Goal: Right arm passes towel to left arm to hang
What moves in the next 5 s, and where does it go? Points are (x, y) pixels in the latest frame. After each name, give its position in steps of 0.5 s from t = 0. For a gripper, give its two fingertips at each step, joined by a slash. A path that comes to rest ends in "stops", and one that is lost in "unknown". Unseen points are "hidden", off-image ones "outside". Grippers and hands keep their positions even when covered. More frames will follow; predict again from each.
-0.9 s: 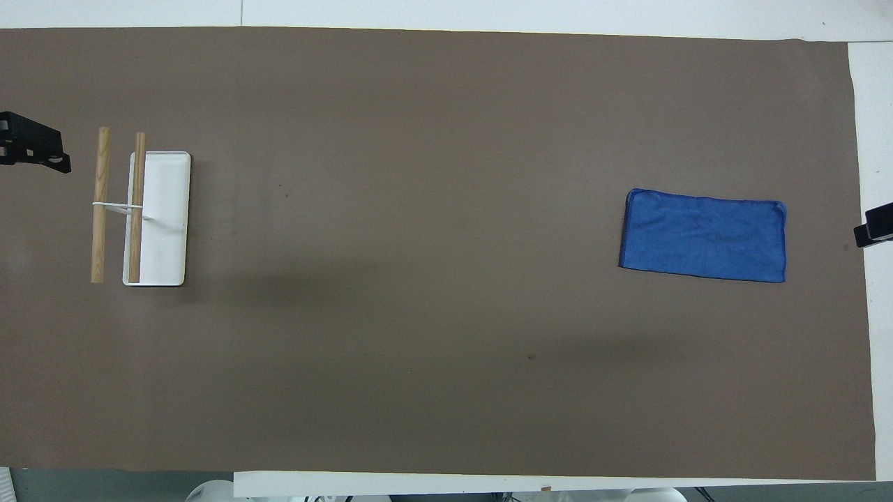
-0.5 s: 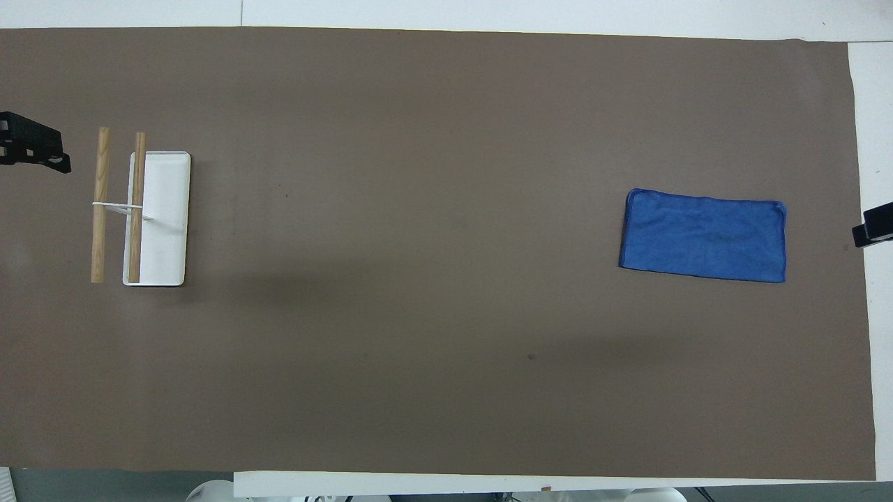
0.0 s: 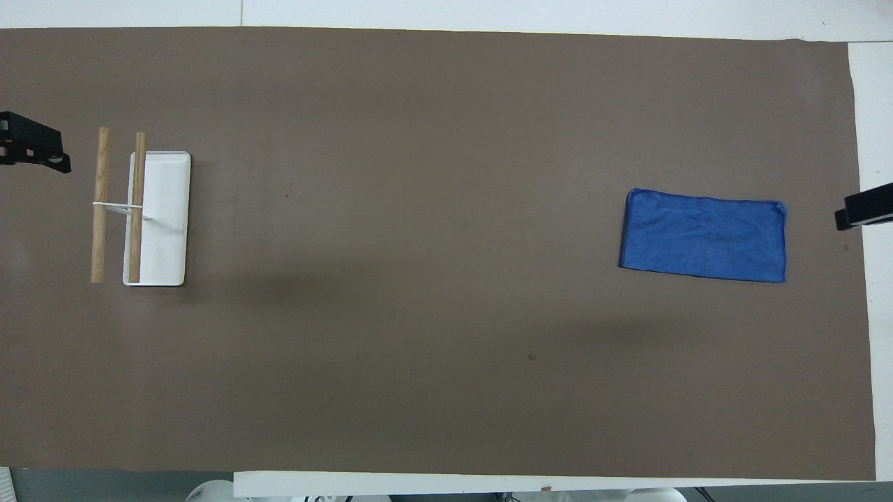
blue towel: (703, 236) (703, 236) (703, 236) (703, 236) (699, 235) (683, 230) (531, 228) (414, 230) (380, 236) stops
robot's left gripper: (59, 163)/outside (59, 163)/outside (59, 163)/outside (63, 164)/outside (65, 175)/outside (54, 186)/outside (97, 150)/(38, 187) (282, 156)/(250, 207) (332, 185)/(306, 226) (339, 203)/(318, 233) (337, 226)/(334, 232)
robot's right gripper: outside/(846, 222) (767, 219)/(709, 220) (729, 233)/(683, 232) (727, 249)/(683, 248) (708, 249)/(694, 248) (689, 235)/(684, 235) (566, 213)/(562, 210) (434, 213)/(432, 207) (407, 221)/(405, 215) stops

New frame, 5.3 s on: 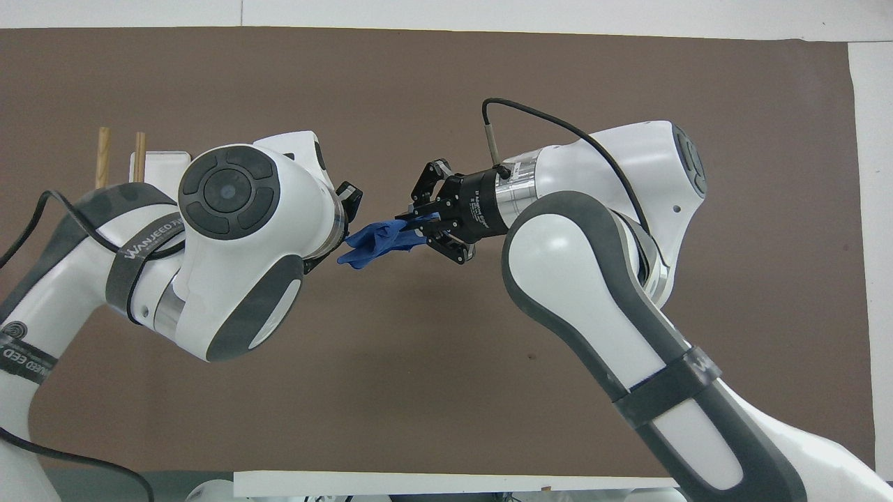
blue towel: (381, 240) (365, 242) (302, 219) (231, 199) (184, 186) (154, 175) (138, 170) (129, 171) (132, 172) (139, 172) (139, 172)
robot's left gripper: (338, 230)/(337, 231) (332, 208)/(331, 209) (257, 184)/(256, 185) (151, 153)/(150, 154) (81, 140)/(79, 141) (19, 118)/(17, 119) (5, 142)/(4, 143) outside (30, 163)/outside (135, 162)/(80, 198) (57, 161)/outside
robot's right gripper: (406, 224)/(404, 219) (456, 230)/(433, 201) (675, 178)/(615, 164) outside/(804, 195) outside/(835, 223) outside/(839, 236) outside/(834, 238) stops

